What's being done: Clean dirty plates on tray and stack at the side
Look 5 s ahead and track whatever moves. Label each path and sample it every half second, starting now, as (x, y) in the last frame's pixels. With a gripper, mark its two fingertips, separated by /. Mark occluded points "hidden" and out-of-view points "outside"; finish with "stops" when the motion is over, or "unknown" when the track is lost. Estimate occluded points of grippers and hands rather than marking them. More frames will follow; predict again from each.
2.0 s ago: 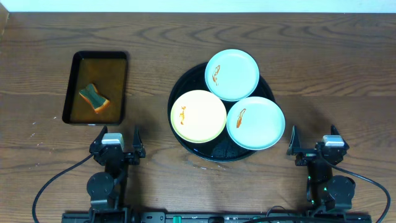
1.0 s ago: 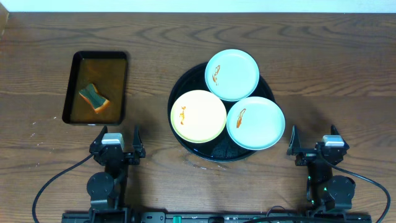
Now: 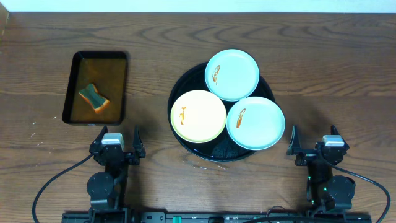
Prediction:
green and orange sponge: (94, 98) (94, 98) (94, 98) (94, 98) (94, 98) (94, 98) (94, 98) (94, 98) (95, 101) (77, 70) (58, 38)
robot's left gripper: (108, 127)/(136, 126) (142, 128)/(162, 134) (146, 127)/(164, 137) (107, 107)/(131, 94) (67, 86)/(88, 67) (86, 101)/(102, 88) (83, 100)/(97, 91) (88, 101)/(97, 95) (93, 102)/(94, 101) (53, 49)/(54, 48) (72, 64)/(73, 63)

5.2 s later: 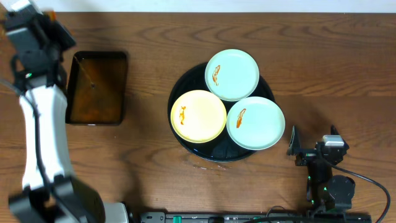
green and orange sponge: (51, 25) (69, 33) (86, 56) (92, 66) (80, 46) (67, 26) (67, 33) (67, 33) (63, 25) (74, 38) (85, 50)
robot's left gripper: (52, 27)/(53, 26) (88, 64)/(89, 64) (48, 16)/(50, 15) (86, 63)/(87, 62) (52, 16)/(53, 15) (87, 58)/(88, 57) (60, 27)/(61, 27) (71, 45)/(73, 45) (70, 38)/(72, 38) (50, 12)/(52, 12) (91, 65)/(93, 65)

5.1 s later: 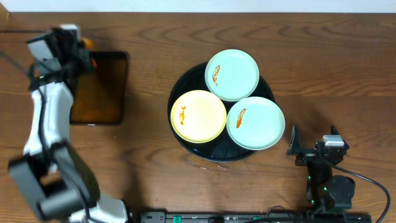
green and orange sponge: (87, 53) (87, 55) (55, 18) (82, 52) (125, 69) (167, 80) (179, 88) (180, 94) (181, 100) (189, 104) (196, 109)
robot's left gripper: (84, 53)/(85, 53) (70, 37)/(71, 37) (56, 17)/(58, 17) (91, 75)/(92, 74) (98, 56)/(100, 56) (174, 77)/(175, 78) (178, 88)/(179, 87) (178, 94)/(179, 94) (179, 97)/(180, 96) (190, 103)/(191, 103) (194, 107)/(195, 107)
robot's right gripper: (295, 127)/(330, 127) (295, 127)/(330, 127) (295, 127)/(330, 127) (295, 127)/(330, 127) (294, 124)/(329, 115) (260, 104)/(276, 83) (223, 86)/(231, 85) (222, 103)/(230, 104) (220, 107)/(226, 106) (223, 107)/(223, 107) (223, 107)/(223, 107)

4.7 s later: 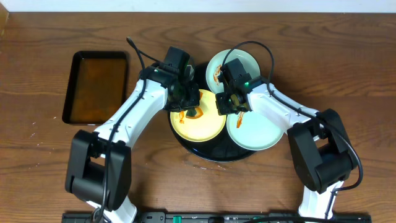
green and orange sponge: (194, 105) (197, 111) (200, 112) (183, 110) (193, 113) (194, 116) (193, 116) (194, 116) (194, 116) (188, 113) (187, 113)
robot's left gripper: (194, 105)/(195, 104) (195, 111)/(196, 111) (197, 112)/(198, 112) (177, 110)/(178, 110) (192, 108)/(193, 108) (187, 119)/(197, 118) (186, 112)/(199, 111) (191, 117)/(193, 117) (196, 114)/(197, 114) (172, 114)/(173, 114) (183, 106)/(185, 106)

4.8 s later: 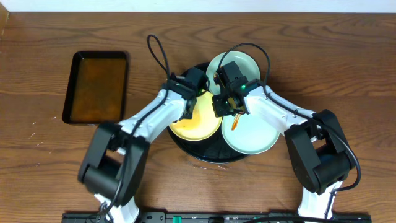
green and orange sponge: (183, 109) (192, 119) (184, 114) (192, 110) hidden hidden hidden hidden hidden hidden hidden
yellow plate: (195, 115) (195, 116) (195, 115) (195, 115) (195, 116) (195, 117) (203, 105) (214, 94) (213, 94) (206, 97) (203, 100)
robot's left gripper: (169, 109)/(170, 109) (194, 117)/(195, 117) (171, 117)/(172, 117) (190, 103)/(191, 103) (177, 110)/(178, 110) (151, 94)/(152, 94) (144, 104)/(145, 104) (146, 104)/(147, 104) stops
robot's right gripper: (220, 108)/(220, 108) (220, 108)/(220, 108) (220, 109)/(220, 109) (220, 109)/(220, 109) (221, 109)/(221, 109) (219, 109)/(219, 109) (224, 94)/(224, 94) (245, 74)/(245, 74) (246, 84)/(252, 82) (219, 97)/(243, 95) (219, 98)/(233, 96)

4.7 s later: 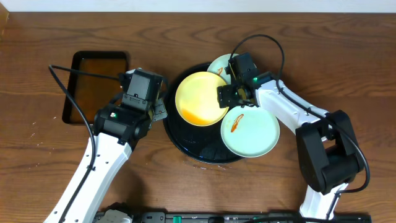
yellow plate: (203, 98) (202, 100) (202, 102) (213, 87) (213, 90) (230, 85) (234, 84) (264, 74) (287, 80) (297, 85) (297, 89)
robot's right gripper: (219, 99)/(238, 97) (221, 99)/(229, 98) (224, 97)/(224, 97) (239, 75)/(239, 75) (231, 73)/(231, 73) (234, 69)/(234, 69) (249, 71)/(249, 71) (293, 71)/(293, 71) (317, 86)/(317, 86) (318, 90)/(328, 96) (257, 78)/(281, 85)

